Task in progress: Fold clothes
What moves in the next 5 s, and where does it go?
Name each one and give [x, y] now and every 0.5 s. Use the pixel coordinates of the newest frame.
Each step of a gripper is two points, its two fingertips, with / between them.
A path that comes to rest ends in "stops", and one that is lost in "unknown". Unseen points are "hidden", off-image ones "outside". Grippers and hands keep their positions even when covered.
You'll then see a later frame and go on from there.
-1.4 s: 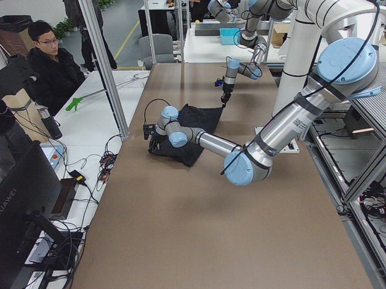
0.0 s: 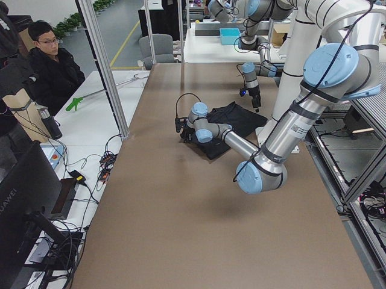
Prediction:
black shirt: [222, 128] [222, 128] [223, 128] [223, 128] [223, 128] [219, 129] [211, 130] [203, 132] [197, 133] [194, 134] [192, 135]
left gripper: [184, 143]/[188, 143] [194, 149]/[198, 149] [205, 155]/[208, 155] [211, 159]/[214, 159] [212, 159]/[214, 159] [204, 155]/[206, 155] [188, 147]/[190, 147] [172, 139]/[174, 139] [160, 134]/[163, 133] [155, 132]/[158, 130] [155, 134]/[159, 132]
right gripper: [256, 112]/[259, 111] [248, 111]/[251, 111] [240, 110]/[242, 110] [235, 110]/[237, 110] [234, 110]/[237, 111] [233, 110]/[236, 111] [232, 110]/[235, 111] [231, 111]/[233, 111] [229, 110]/[231, 111] [225, 109]/[227, 110] [223, 111]/[226, 111]

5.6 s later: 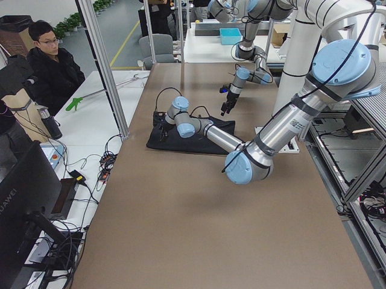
right gripper: [221, 115]/[228, 114] [224, 118]/[229, 117] [226, 121]/[230, 120] [227, 121]/[230, 121] [227, 121]/[230, 121] [227, 121]/[230, 121] [229, 119]/[232, 119] [231, 118]/[234, 118] [232, 119]/[235, 119] [221, 120]/[224, 120] [216, 119]/[219, 119]

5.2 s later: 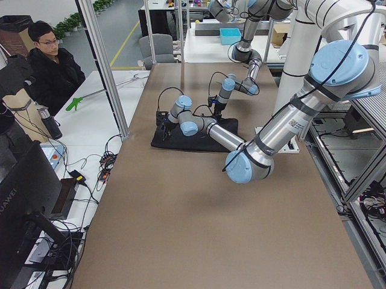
right gripper: [214, 119]/[217, 119] [213, 117]/[215, 117] [212, 115]/[214, 115] [201, 118]/[204, 118] [189, 115]/[191, 115] [189, 114]/[193, 115] [202, 115]/[208, 117] [214, 117]/[223, 119] [222, 120]/[231, 120] [227, 123]/[235, 121] [228, 120]/[234, 119]

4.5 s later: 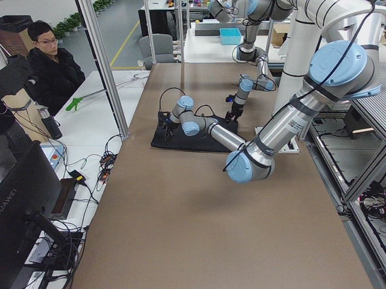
left gripper: [165, 140]/[173, 135] [169, 140]/[176, 135] [173, 140]/[180, 135] [189, 143]/[194, 137] [212, 148]/[213, 140] [234, 153]/[231, 144] [240, 152]/[238, 145] [242, 148]/[241, 145] [244, 142]/[243, 139] [240, 135]/[239, 132] [221, 127]/[219, 125]
right gripper: [227, 123]/[235, 121] [228, 120]/[234, 119] [230, 117]/[233, 117] [231, 116]/[233, 117] [231, 116]/[233, 116] [231, 116]/[233, 116] [231, 116]/[233, 116] [231, 116]/[233, 116] [232, 112]/[235, 113] [230, 108]/[232, 108] [216, 100]/[219, 101]

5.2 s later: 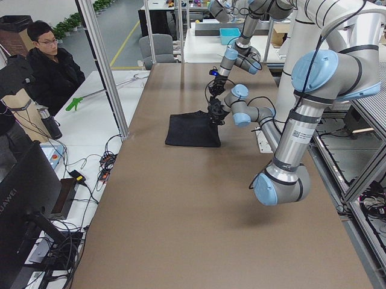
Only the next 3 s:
black shirt: [195, 128] [190, 127] [186, 128] [182, 128] stops
left gripper: [213, 123]/[212, 122] [185, 124]/[187, 123] [175, 128]/[178, 127] [165, 132]/[168, 130] [155, 139]/[161, 134] [144, 168]/[149, 166] [134, 202]/[137, 203]
right gripper: [211, 98]/[213, 98] [195, 102]/[198, 103] [184, 103]/[187, 104] [172, 104]/[176, 105] [167, 99]/[171, 100] [170, 84]/[174, 85] [174, 70]/[177, 70]

